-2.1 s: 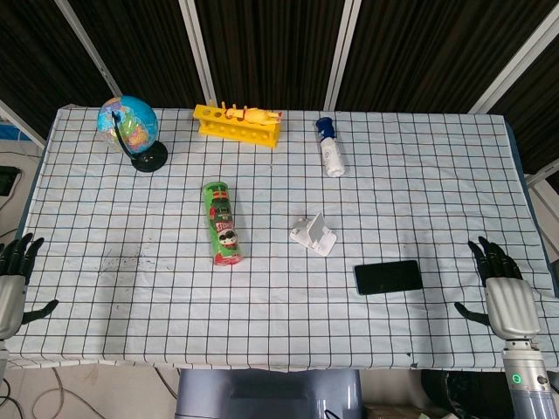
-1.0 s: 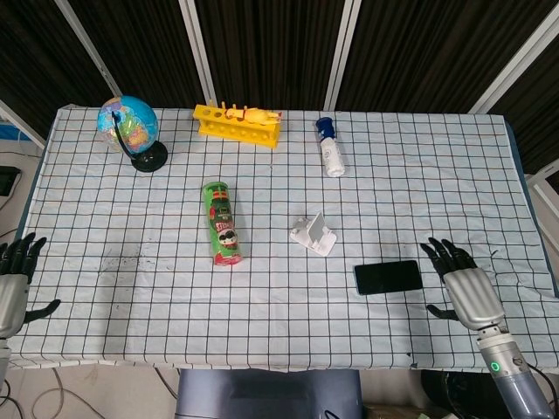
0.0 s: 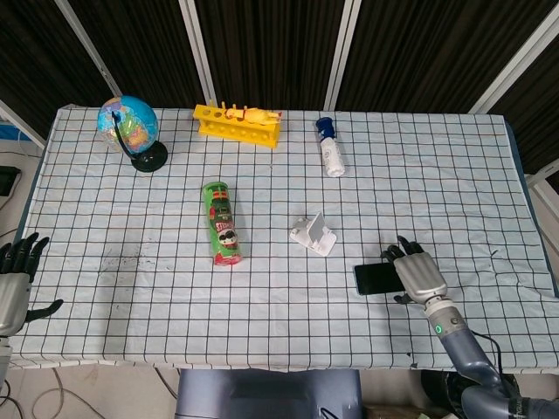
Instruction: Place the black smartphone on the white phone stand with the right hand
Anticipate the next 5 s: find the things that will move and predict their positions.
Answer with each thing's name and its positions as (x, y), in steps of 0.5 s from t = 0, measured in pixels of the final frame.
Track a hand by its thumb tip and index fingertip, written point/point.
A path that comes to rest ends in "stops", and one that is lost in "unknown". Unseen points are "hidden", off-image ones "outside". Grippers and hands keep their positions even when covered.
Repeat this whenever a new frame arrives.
black smartphone: (388, 278) (388, 278) (388, 278) (388, 279) (388, 279) (389, 279) (387, 274) (375, 249) (356, 230) (339, 218) (331, 216)
right robot hand: (395, 298)/(382, 256) (395, 298)/(383, 258) (395, 297)/(384, 259) (393, 296)/(383, 262) (392, 295)/(384, 263) (392, 295)/(384, 263) (387, 291)/(383, 258) (369, 269)/(375, 235) (348, 249)/(354, 219) (331, 237)/(340, 207) (322, 235)/(333, 205)

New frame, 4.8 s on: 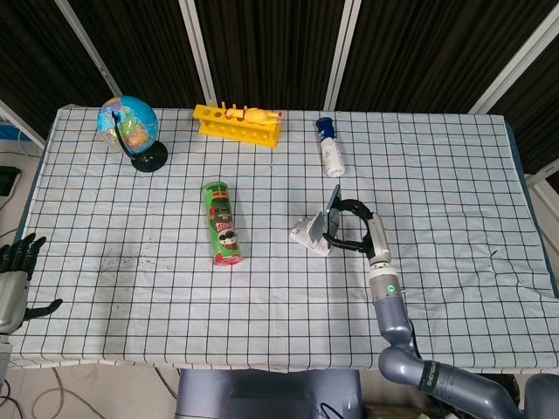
black smartphone: (332, 216) (328, 216) (331, 217) (332, 219) (330, 222) (328, 221) (325, 224) (324, 225) stops
right robot hand: (324, 235)/(334, 204) (320, 235)/(331, 205) (322, 235)/(335, 206) (322, 236)/(336, 209) (321, 238)/(335, 211) (319, 237)/(333, 210) (317, 241)/(330, 213) (316, 242)/(328, 214) (314, 243)/(327, 215) (312, 244)/(326, 216) (311, 244)/(332, 208)

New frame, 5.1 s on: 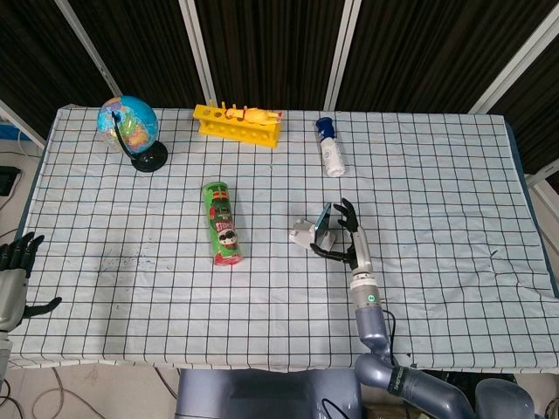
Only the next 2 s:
right robot hand: (311, 244)/(334, 206) (315, 250)/(342, 220) (355, 260)/(383, 224) (423, 284)/(448, 225) (469, 304)/(484, 241)

